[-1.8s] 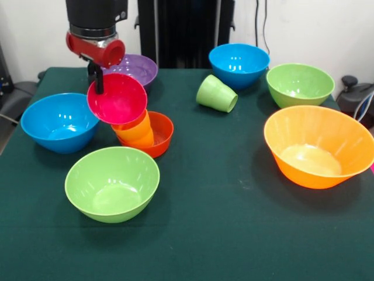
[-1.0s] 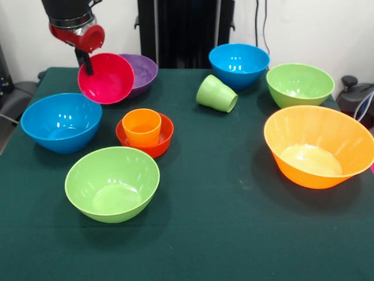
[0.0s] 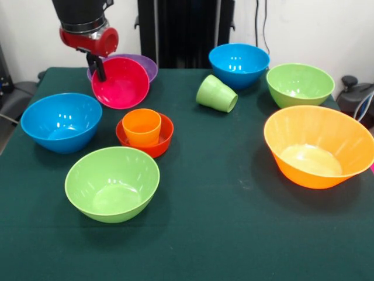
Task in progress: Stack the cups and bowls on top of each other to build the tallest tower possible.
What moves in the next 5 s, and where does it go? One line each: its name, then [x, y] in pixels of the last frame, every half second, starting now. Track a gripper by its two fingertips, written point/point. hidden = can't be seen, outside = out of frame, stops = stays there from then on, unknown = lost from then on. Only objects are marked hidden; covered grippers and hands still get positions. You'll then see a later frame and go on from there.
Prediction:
pink bowl: [120, 83] [127, 84] [139, 84] [143, 84] [138, 85] [127, 86] [127, 88] [137, 89] [143, 90] [144, 91] [148, 96]
gripper: [102, 81]/[102, 81] [108, 83]/[108, 83] [120, 84]/[120, 84] [124, 84]/[124, 84] [120, 85]/[120, 85] [109, 85]/[109, 85] [105, 87]/[105, 87] [117, 89]/[117, 89] [121, 89]/[121, 89] [121, 90]/[121, 90] [127, 95]/[127, 95]

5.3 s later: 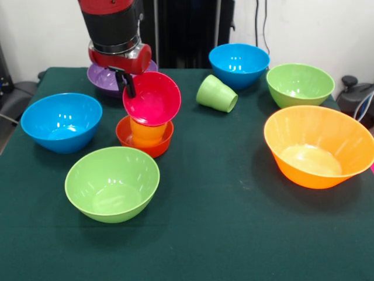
pink bowl: [152, 99] [151, 100] [142, 109] [135, 116] [138, 115] [153, 104] [155, 103] [144, 112] [139, 118] [148, 110] [161, 99]
orange cup: [148, 128] [148, 128] [144, 129] [140, 131] [141, 130] [146, 129] [145, 129] [143, 130] [141, 131] [144, 130] [150, 128]
gripper: [131, 97]/[131, 97] [131, 99]/[131, 99] [123, 107]/[123, 107] [114, 115]/[114, 115] [115, 115]/[115, 115] [130, 104]/[130, 104] [137, 100]/[137, 100] [123, 111]/[123, 111] [117, 118]/[117, 118] [125, 112]/[125, 112] [140, 100]/[140, 100]

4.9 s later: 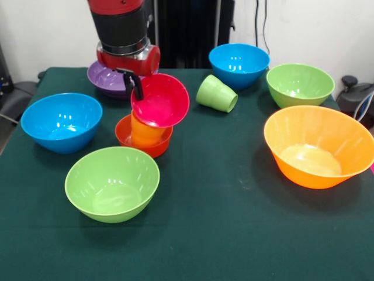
pink bowl: [160, 100] [163, 97] [154, 99] [139, 103] [131, 104] [130, 105] [129, 105] [124, 103] [130, 103] [135, 103] [138, 103]
orange cup: [148, 128] [153, 128] [150, 128] [141, 129] [136, 129] [135, 129] [134, 129] [131, 128] [134, 128] [137, 129] [138, 129]
gripper: [138, 102]/[138, 102] [144, 97]/[144, 97] [133, 97]/[133, 97] [119, 101]/[119, 101] [110, 103]/[110, 103] [109, 105]/[109, 105] [108, 104]/[108, 104] [104, 101]/[104, 101] [112, 101]/[112, 101] [117, 101]/[117, 101] [118, 101]/[118, 101]

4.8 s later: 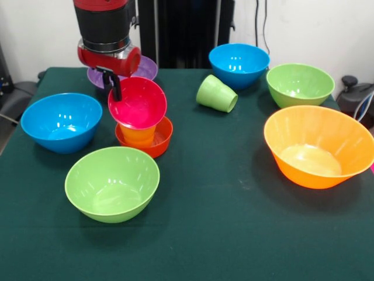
pink bowl: [137, 103] [138, 103] [139, 103] [134, 108] [130, 113] [136, 113] [147, 111] [159, 110] [147, 102] [130, 95] [123, 94]
orange cup: [138, 129] [138, 129] [138, 129] [137, 129] [135, 130] [139, 130] [146, 130] [151, 129] [147, 127] [135, 125] [131, 125]
gripper: [117, 101]/[117, 101] [118, 101]/[118, 101] [119, 101]/[119, 101] [115, 105]/[115, 105] [109, 111]/[109, 111] [116, 112]/[116, 112] [128, 109]/[128, 109] [140, 108]/[140, 108] [135, 101]/[135, 101] [114, 90]/[114, 90] [109, 88]/[109, 88]

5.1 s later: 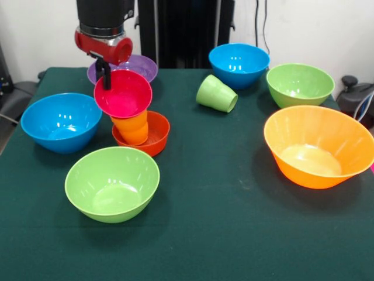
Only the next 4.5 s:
pink bowl: [123, 94] [119, 98] [128, 97] [134, 98] [133, 98] [133, 99] [133, 99] [135, 99] [139, 98] [143, 98]
orange cup: [130, 125] [128, 125] [132, 124] [136, 125] [135, 125] [135, 125] [135, 125] [137, 125] [142, 125] [145, 125]
gripper: [107, 89]/[107, 89] [103, 93]/[103, 93] [110, 94]/[110, 94] [119, 94]/[119, 94] [116, 94]/[116, 94] [116, 95]/[116, 95] [116, 95]/[116, 95] [118, 95]/[118, 95] [124, 94]/[124, 94] [130, 94]/[129, 94]

